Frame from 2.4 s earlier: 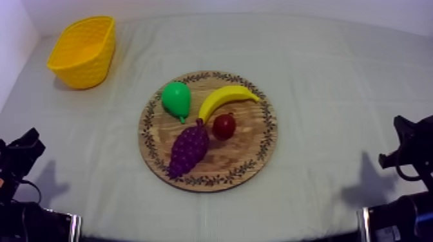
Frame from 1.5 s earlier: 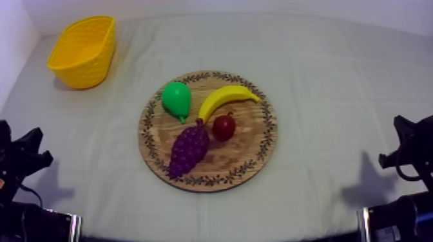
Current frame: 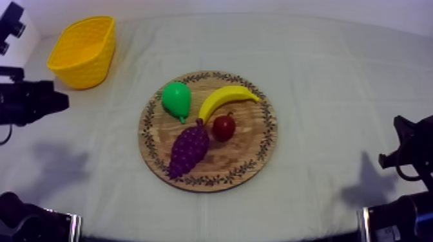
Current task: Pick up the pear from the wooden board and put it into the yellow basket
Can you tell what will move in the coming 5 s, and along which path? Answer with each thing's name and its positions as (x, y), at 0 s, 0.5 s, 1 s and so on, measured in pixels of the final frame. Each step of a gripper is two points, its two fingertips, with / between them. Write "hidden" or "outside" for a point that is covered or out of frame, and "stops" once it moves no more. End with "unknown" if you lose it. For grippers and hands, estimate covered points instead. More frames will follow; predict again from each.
green pear: (176, 100) (176, 100) (176, 100) (176, 100) (176, 100) (176, 100) (176, 101) (175, 102) (170, 96) (157, 80) (144, 64)
robot's left gripper: (66, 108)/(66, 108) (104, 88)/(104, 88) (142, 64)/(142, 64) (141, 65)/(162, 66) (132, 70)/(178, 73) (142, 83)/(186, 85) (158, 97)/(198, 101) (160, 101)/(196, 104) (162, 103)/(190, 106) (158, 93)/(187, 96) (139, 70)/(171, 72)

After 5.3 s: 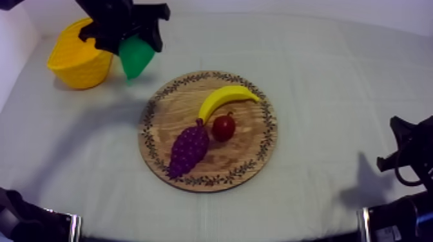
green pear: (136, 55) (97, 35) (66, 20) (66, 21) (66, 22) (69, 32) (76, 47) (80, 51) (84, 52) (88, 53) (91, 52)
robot's left gripper: (123, 58)/(154, 58) (86, 34)/(115, 29) (51, 28)/(76, 20) (49, 27)/(72, 18) (57, 29)/(79, 21) (62, 38)/(84, 31) (69, 55)/(90, 49) (68, 61)/(98, 52) (60, 51)/(93, 41) (46, 25)/(81, 12) (38, 22)/(66, 11)

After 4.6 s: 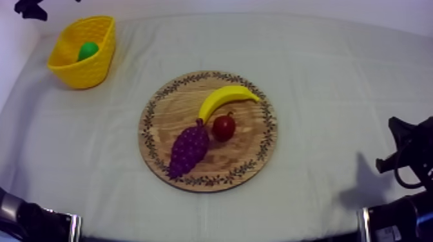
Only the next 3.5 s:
green pear: (89, 53) (91, 52) (94, 52) (96, 50) (99, 47) stops
robot's left gripper: (43, 22)/(78, 8) (38, 23)/(62, 13) (32, 39)/(39, 36) (24, 70)/(24, 70) (32, 97)/(32, 97) (41, 127)/(42, 127) (37, 129)/(37, 129) (36, 129)/(36, 129)

